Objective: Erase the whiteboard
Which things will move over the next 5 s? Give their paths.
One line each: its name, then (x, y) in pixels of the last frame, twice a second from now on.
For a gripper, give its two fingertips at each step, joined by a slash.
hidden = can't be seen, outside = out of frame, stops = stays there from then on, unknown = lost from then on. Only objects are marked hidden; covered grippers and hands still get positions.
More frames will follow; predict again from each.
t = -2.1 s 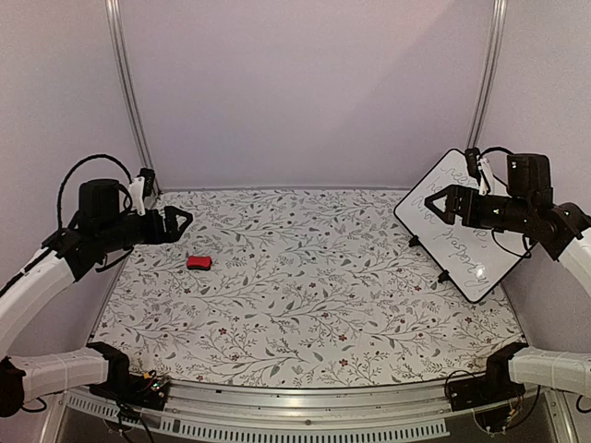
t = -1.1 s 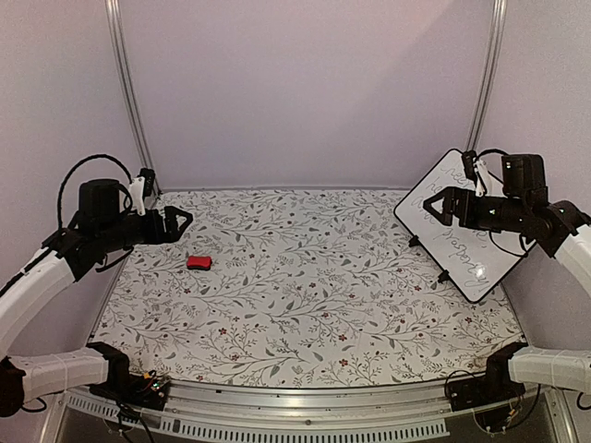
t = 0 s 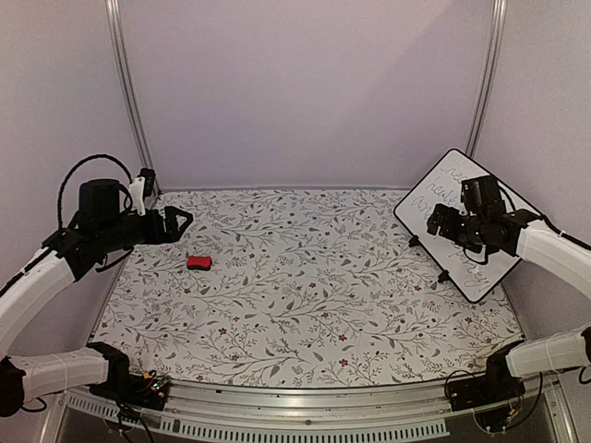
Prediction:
robot's right gripper: (430, 221)/(462, 235) (411, 219)/(439, 233) (402, 222)/(424, 234) (404, 231)/(422, 241) (406, 234)/(420, 243) (407, 237)/(419, 243) (409, 238)/(417, 243) (412, 239)/(413, 239) (406, 236)/(419, 243) (409, 230)/(419, 236) (412, 233)/(420, 239)

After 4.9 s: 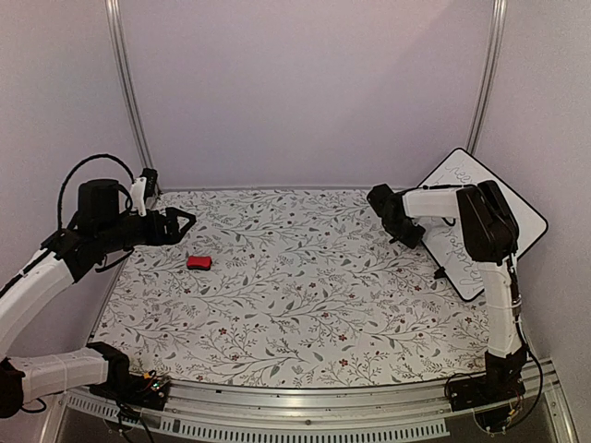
whiteboard: (468, 221) (468, 221) (465, 217) (458, 212) (441, 210) (422, 209) (404, 207) (388, 207) (364, 207) (344, 208) (344, 208)
robot's right gripper: (411, 233)/(421, 239) (415, 235)/(418, 237) (414, 237)/(417, 239) (407, 242)/(409, 243) (393, 245)/(395, 246) (374, 246)/(377, 247) (360, 248)/(363, 249) (345, 251)/(348, 252) (323, 256)/(327, 257) (305, 260)/(310, 261) (296, 262)/(310, 265)

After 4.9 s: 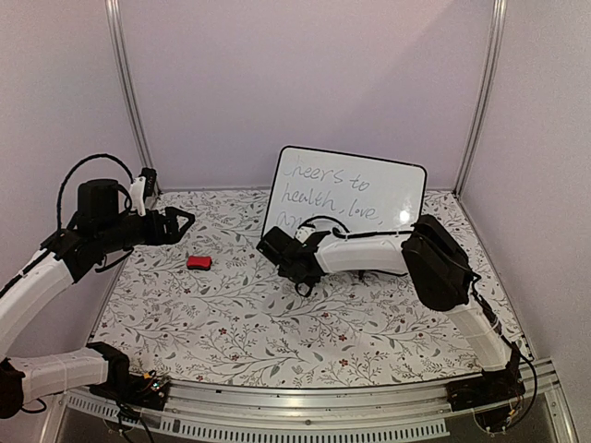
robot's left gripper: (168, 220)/(194, 218) (167, 220)/(194, 218) (183, 225)/(210, 227) (249, 243)/(283, 255) (283, 248)/(315, 258) (298, 258)/(320, 264) (298, 256)/(317, 260) (299, 251)/(312, 253) (303, 253)/(312, 255) (306, 253)/(309, 254) (304, 257)/(307, 257)
robot's right gripper: (297, 262)/(310, 264) (289, 277)/(319, 279) (315, 268)/(357, 266) (365, 250)/(406, 249) (396, 258)/(435, 260) (397, 259)/(436, 261) (394, 264)/(432, 265) (390, 267)/(429, 268) (389, 268)/(428, 268) stops

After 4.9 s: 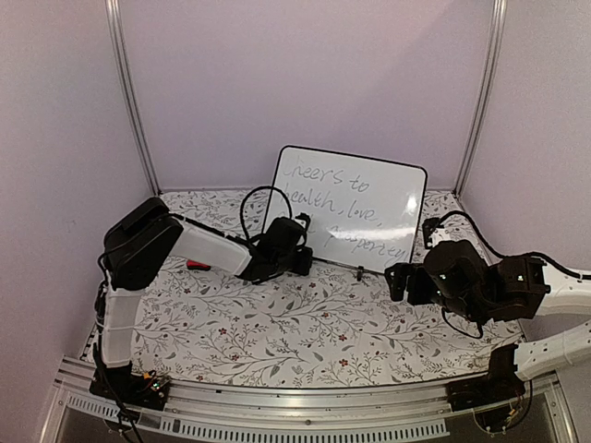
whiteboard: (344, 209) (337, 222) (327, 231) (325, 235) (330, 240) stops
robot's left gripper: (306, 255)/(308, 256) (294, 267)/(297, 268) (282, 278)/(285, 278) (280, 282)/(282, 283) (282, 286)/(284, 288) (283, 282)/(291, 286) (264, 263)/(287, 273) (217, 241)/(250, 248) (188, 223)/(220, 216) (197, 240)/(226, 233) (198, 251)/(227, 245)

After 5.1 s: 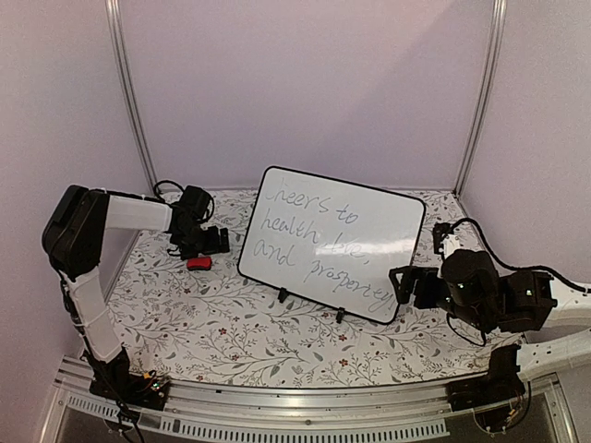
robot's left gripper: (198, 254)/(227, 248) (197, 259)/(225, 252) (190, 257)/(219, 247) (185, 264)/(215, 255) (183, 277)/(212, 268) (185, 264)/(214, 255) (188, 253)/(218, 245) (191, 264)/(221, 261) (197, 269)/(215, 268) stops
robot's right gripper: (391, 271)/(427, 272) (386, 274)/(423, 274) (381, 276)/(418, 274) (380, 276)/(418, 274) (378, 276)/(415, 274) (372, 277)/(410, 274) (372, 276)/(410, 274) stops

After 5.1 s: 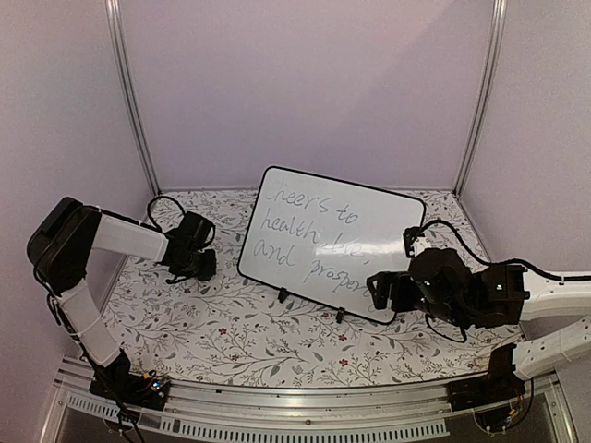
whiteboard: (331, 242) (331, 242) (331, 242) (331, 242) (331, 242) (331, 242) (331, 242) (331, 242) (331, 242) (327, 246) (320, 253)
robot's left gripper: (201, 268)/(210, 267) (206, 264)/(215, 264) (212, 243)/(221, 242) (217, 238)/(225, 238) (220, 254)/(228, 254) (216, 246)/(224, 246) (212, 248)/(221, 248) (211, 247)/(220, 247) (211, 247)/(220, 247) (210, 246)/(218, 246) (206, 242)/(215, 242)
robot's right gripper: (369, 280)/(407, 278) (368, 281)/(406, 278) (366, 284)/(404, 281) (366, 295)/(404, 295) (327, 310)/(369, 309) (332, 316)/(365, 320) (335, 306)/(358, 312) (338, 305)/(356, 309) (338, 307)/(347, 309) (340, 309)/(345, 310) (331, 322)/(336, 323)

